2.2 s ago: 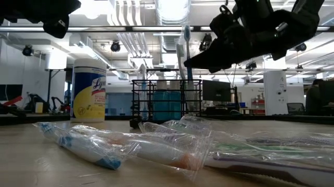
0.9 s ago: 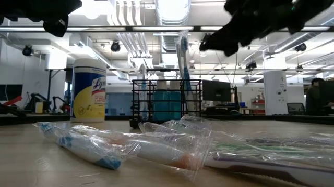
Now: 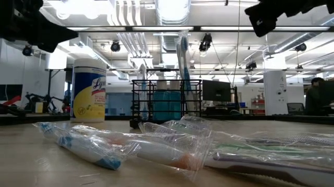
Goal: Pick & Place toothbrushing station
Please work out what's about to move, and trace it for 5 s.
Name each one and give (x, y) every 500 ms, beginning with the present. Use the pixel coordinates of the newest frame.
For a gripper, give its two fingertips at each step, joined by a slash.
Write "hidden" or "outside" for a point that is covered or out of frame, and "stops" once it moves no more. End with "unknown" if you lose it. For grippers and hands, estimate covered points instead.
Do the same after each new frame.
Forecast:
wrapped dark purple and white toothbrush: (252, 137) (252, 137) (252, 137) (252, 137) (252, 137) (252, 137) (252, 137) (252, 137) (257, 124) hidden hidden
robot's left gripper: (76, 36)/(76, 36) (74, 39)/(73, 39) (73, 36)/(73, 36) (71, 29)/(71, 28) (70, 28)/(69, 28) (70, 29)/(70, 29) (70, 29)/(70, 29) (70, 29)/(70, 29) (70, 26)/(70, 26) (75, 9)/(75, 9) outside
robot's right gripper: outside/(247, 10) outside/(255, 4) (292, 21)/(275, 38) (307, 70)/(286, 79) (297, 75)/(279, 85) (309, 97)/(284, 103) outside/(302, 143) outside/(312, 163) (306, 135)/(305, 135) outside outside

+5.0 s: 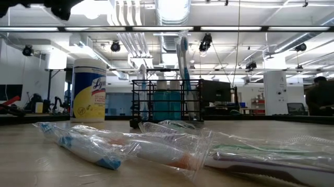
wrapped dark purple and white toothbrush: hidden hidden hidden hidden hidden hidden hidden hidden hidden (98, 2) (90, 10)

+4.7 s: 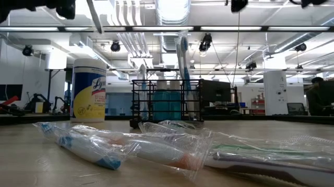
wrapped dark purple and white toothbrush: (92, 7) (89, 12) (88, 11) (98, 10) (123, 27) (143, 42) (145, 59) (146, 65) (147, 64) (147, 63) (147, 59)
robot's left gripper: outside (90, 3)/(89, 2) (90, 4)/(89, 3) outside (125, 18)/(125, 18) (144, 34)/(144, 34) (149, 59)/(149, 59) (149, 58)/(149, 57) (150, 55)/(150, 55) stops
robot's right gripper: outside outside outside (236, 0)/(236, 0) (235, 2)/(235, 2) (234, 6)/(234, 6) outside outside outside outside outside

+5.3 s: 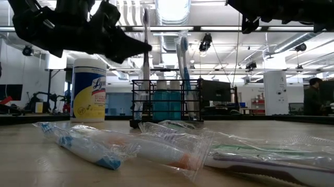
wrapped dark purple and white toothbrush: (146, 52) (146, 57) (146, 62) (145, 68) (145, 73) (144, 76) (142, 76) (137, 76) stops
robot's left gripper: (148, 44)/(148, 44) (147, 44)/(147, 44) (149, 56)/(148, 56) (149, 60)/(149, 60) (148, 66)/(148, 65) (149, 64)/(149, 60) (139, 41)/(136, 33) (106, 19)/(103, 17) (98, 35)/(98, 35) (99, 40)/(99, 40) (92, 25)/(92, 25)

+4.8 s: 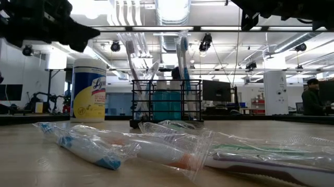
robot's left gripper: (95, 28)/(95, 28) (91, 31)/(91, 31) (92, 37)/(92, 37) (92, 56)/(92, 56) (92, 53)/(92, 53) (92, 53)/(92, 53) (92, 53)/(92, 53) (92, 57)/(92, 57) stops
robot's right gripper: outside (222, 5)/(222, 5) (221, 5)/(221, 6) (219, 4)/(219, 4) (205, 34)/(205, 34) (201, 27)/(201, 27) (220, 30)/(217, 37) (251, 60)/(245, 73) (220, 31)/(216, 58) (240, 113)/(238, 120) (256, 170)/(251, 161)

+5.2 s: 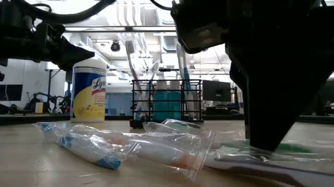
wrapped green and white toothbrush: (250, 144) (253, 142) (253, 127) (243, 26) hidden (225, 11) (235, 20) (219, 9) (199, 26) (188, 52) (186, 62)
robot's left gripper: (92, 57)/(92, 57) (92, 58)/(92, 58) (92, 58)/(92, 58) (92, 58)/(92, 57) (92, 57)/(92, 56) (92, 40)/(92, 40) stops
robot's right gripper: (256, 158)/(251, 151) (256, 165)/(250, 155) (254, 159)/(254, 158) (192, 2)/(192, 2) outside outside (239, 12)/(239, 12) outside (196, 20)/(196, 20) (185, 46)/(185, 47) (184, 60)/(184, 60)

